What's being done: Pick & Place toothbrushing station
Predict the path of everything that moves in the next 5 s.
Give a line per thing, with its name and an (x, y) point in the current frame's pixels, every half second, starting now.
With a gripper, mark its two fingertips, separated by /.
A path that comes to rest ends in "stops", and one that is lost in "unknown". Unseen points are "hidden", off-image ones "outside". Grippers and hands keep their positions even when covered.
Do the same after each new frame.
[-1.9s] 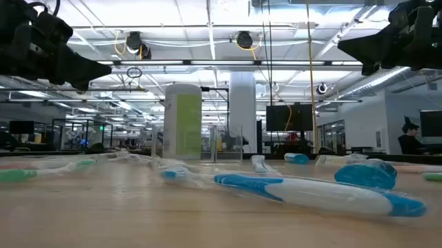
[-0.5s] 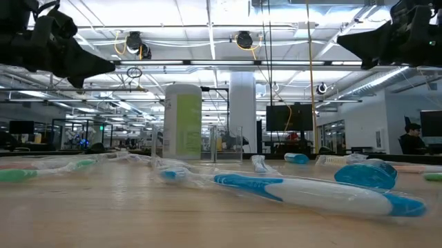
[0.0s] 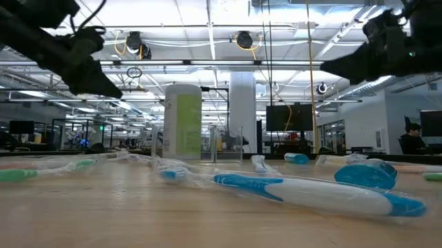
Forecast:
white wrapped toothbrush: (117, 156) (117, 156) (117, 156) (117, 156) (117, 156) (117, 156) (117, 155) (121, 146) (137, 103) (152, 72) (163, 92)
robot's left gripper: (122, 97)/(123, 96) (132, 96)/(133, 95) (140, 85)/(141, 84) (135, 90)/(136, 89) (107, 116)/(114, 115) (112, 139)/(121, 139) (103, 161)/(110, 161) (112, 155)/(113, 155) (150, 89)/(150, 89) (173, 51)/(173, 51) (191, 65)/(192, 65)
robot's right gripper: (319, 64)/(319, 64) (300, 76)/(300, 76) (292, 76)/(292, 76) (290, 87)/(290, 87) stops

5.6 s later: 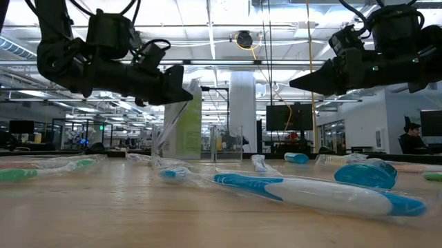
white wrapped toothbrush: (176, 116) (174, 121) (176, 125) stops
robot's left gripper: (192, 98)/(192, 98) (184, 106)/(187, 105) (179, 97)/(185, 95) (165, 64)/(171, 61) (162, 60)/(168, 57) (162, 62)/(167, 59) (165, 67)/(170, 63) stops
robot's right gripper: (289, 83)/(289, 83) (289, 83)/(289, 83) (289, 83)/(289, 83) (289, 80)/(289, 80) (289, 80)/(289, 80) (291, 68)/(291, 68) (274, 77)/(278, 77) (282, 117)/(290, 117) (278, 132)/(288, 133) (284, 139)/(295, 139) (291, 144)/(302, 145)

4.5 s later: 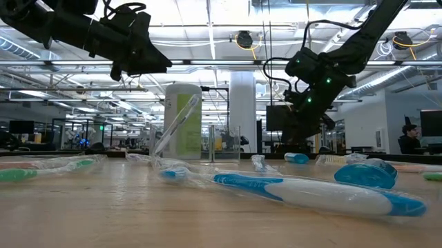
small blue mouthwash bottle: (296, 158) (296, 158) (298, 158) (299, 158) (303, 158) (304, 158) (302, 147) (266, 104) (257, 78) (255, 68) (256, 65)
robot's left gripper: (167, 69)/(172, 64) (167, 69)/(172, 64) (167, 69)/(172, 64) (167, 69)/(172, 64) (167, 69)/(172, 64) (167, 69)/(172, 64) (167, 69)/(172, 64) (175, 61)/(178, 54) (190, 48)/(191, 40) (234, 67)/(242, 52) (249, 68)/(258, 54)
robot's right gripper: (284, 139)/(295, 139) (291, 144)/(302, 145) (286, 144)/(297, 146) (282, 154)/(292, 156) (285, 157)/(292, 157) (285, 156)/(290, 156) (279, 141)/(284, 142) (243, 90)/(245, 93) (236, 53)/(236, 58) (235, 47)/(236, 52) (235, 42)/(236, 48)

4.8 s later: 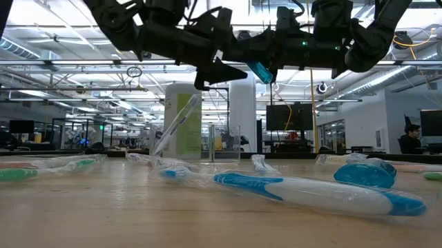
small blue mouthwash bottle: (256, 68) (256, 62) (256, 55) (257, 53) (257, 54) (257, 55) (258, 57) (258, 56) (257, 56) (251, 66) (229, 89)
robot's left gripper: (248, 73)/(257, 59) (250, 66)/(258, 52) (254, 57)/(261, 41) (256, 53)/(261, 39) (256, 52)/(260, 41) (255, 56)/(259, 46) (253, 61)/(257, 53) (253, 61)/(257, 54) (253, 61)/(257, 54) (246, 69)/(249, 62) (199, 90)/(205, 88)
robot's right gripper: (235, 46)/(236, 51) (235, 37)/(235, 43) (235, 31)/(235, 37) (235, 29)/(235, 36) (235, 30)/(235, 37) (235, 32)/(235, 41) (235, 33)/(235, 44) (235, 33)/(235, 44) (247, 37)/(247, 48) (262, 36)/(262, 47) (262, 36)/(262, 47)

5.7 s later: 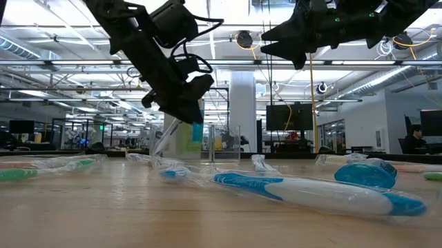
small blue mouthwash bottle: (198, 121) (202, 121) (196, 121) (186, 125) (185, 136) stops
robot's left gripper: (194, 123)/(201, 122) (198, 122)/(205, 121) (191, 122)/(198, 122) (182, 126)/(188, 126) (179, 126)/(190, 126) (180, 121)/(191, 121) (181, 81)/(191, 77) (184, 80)/(192, 77) (184, 80)/(192, 77) (184, 80)/(192, 77) (186, 77)/(195, 74)
robot's right gripper: (262, 38)/(262, 49) (262, 38)/(262, 49) (262, 38)/(262, 49) (262, 38)/(262, 49) (262, 38)/(262, 49) (262, 38)/(262, 49) (266, 61)/(268, 70) (316, 118)/(328, 119) (350, 147)/(364, 148) (356, 158)/(371, 159) (357, 157)/(360, 158)

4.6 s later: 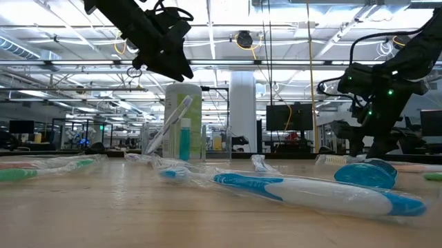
blue and white wrapped toothbrush: (365, 161) (352, 154) (307, 113) (284, 42) (259, 26) (218, 58) (205, 84) (208, 103) (211, 114) (211, 121) (211, 127)
robot's left gripper: (184, 80)/(192, 77) (187, 76)/(195, 72) (174, 46)/(181, 39) (164, 23)/(171, 16) (167, 27)/(173, 20) (169, 23)/(175, 16) (170, 16)/(176, 9) (170, 15)/(176, 9) (170, 17)/(175, 11) (169, 18)/(174, 13) (149, 48)/(152, 39)
robot's right gripper: (356, 158)/(370, 160) (353, 156)/(354, 157) (295, 105)/(295, 106) (284, 21)/(284, 21) (247, 13)/(247, 13) (214, 54)/(215, 55) (206, 82)/(206, 82) (205, 94)/(206, 95) (208, 102)/(210, 102) (204, 97)/(212, 99) (224, 75)/(233, 77)

